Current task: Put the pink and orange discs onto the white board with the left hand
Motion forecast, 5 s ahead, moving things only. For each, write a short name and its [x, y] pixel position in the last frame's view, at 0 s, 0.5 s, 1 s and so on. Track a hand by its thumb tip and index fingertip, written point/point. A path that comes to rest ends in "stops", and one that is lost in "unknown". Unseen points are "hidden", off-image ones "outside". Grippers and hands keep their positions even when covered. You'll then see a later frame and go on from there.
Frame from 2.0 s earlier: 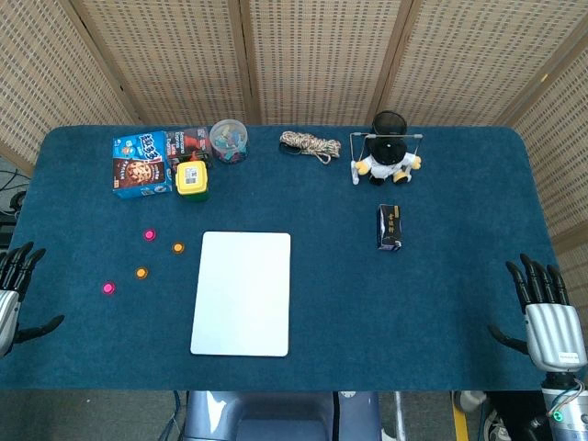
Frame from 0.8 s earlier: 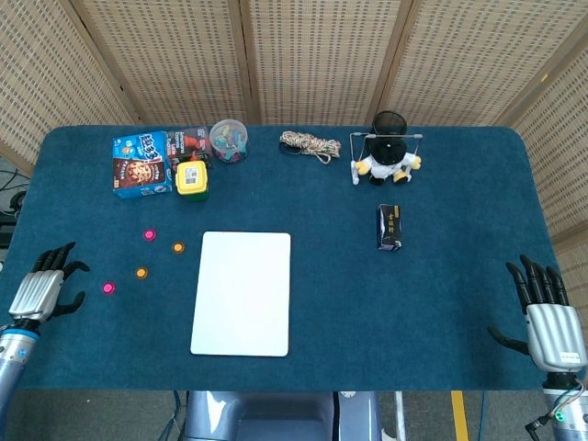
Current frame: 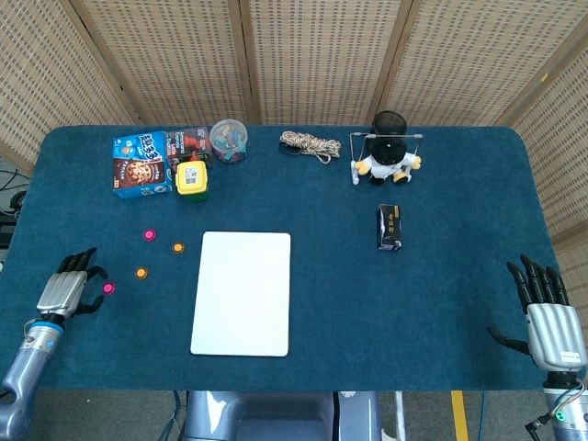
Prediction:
pink disc: [108, 288] [108, 289] [128, 278] [196, 269] [233, 286] [237, 292] stops
orange disc: [178, 247] [178, 247] [178, 247] hidden [178, 247] [178, 247] [178, 247] [178, 247] [178, 248] [184, 243] [225, 254]
left robot hand: [102, 296]/[107, 277] [106, 297]/[108, 283] [125, 285]/[129, 271] [191, 275]/[197, 262] [227, 290]/[236, 273] [214, 284]/[231, 254] [170, 255]/[179, 232] [171, 255]/[177, 236] [176, 255]/[179, 243] [182, 250]/[186, 237] [222, 261]/[228, 247]

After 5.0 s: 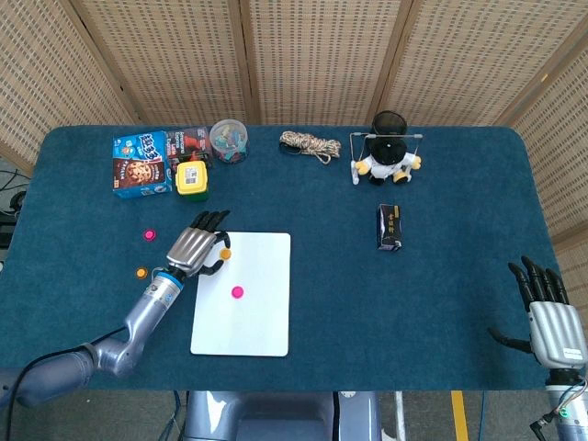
orange disc: [141, 273] hidden [141, 273] [141, 273] [141, 273] [141, 273] [149, 270] [186, 253] [207, 252] stops
left robot hand: [222, 261]/[228, 247] [206, 260]/[217, 224] [156, 274]/[164, 248] [139, 279]/[146, 259] [140, 280]/[145, 263] [140, 280]/[144, 266] [148, 276]/[152, 262] [185, 260]/[189, 246] [206, 259]/[209, 245] [187, 257]/[195, 227] [158, 249]/[164, 225]

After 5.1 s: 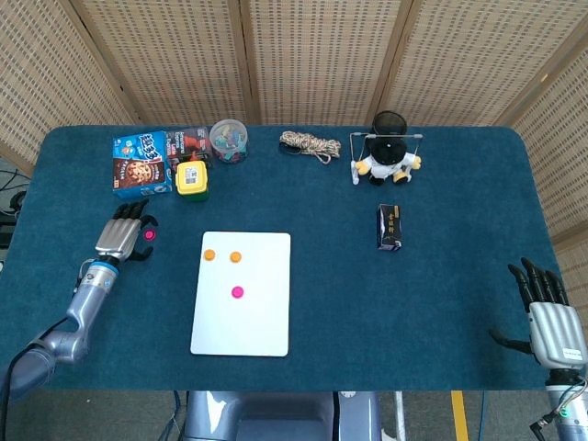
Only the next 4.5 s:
pink disc: [149, 234] [149, 234] [149, 235] [150, 237] [169, 245] [206, 282] [210, 289] stops
left robot hand: [152, 247]/[157, 225] [150, 244]/[155, 224] [149, 244]/[152, 227] [150, 244]/[152, 230] [168, 252]/[172, 238] [204, 290]/[211, 275] [207, 297]/[214, 283] [207, 295]/[213, 282] [206, 296]/[215, 278] [204, 296]/[219, 271]

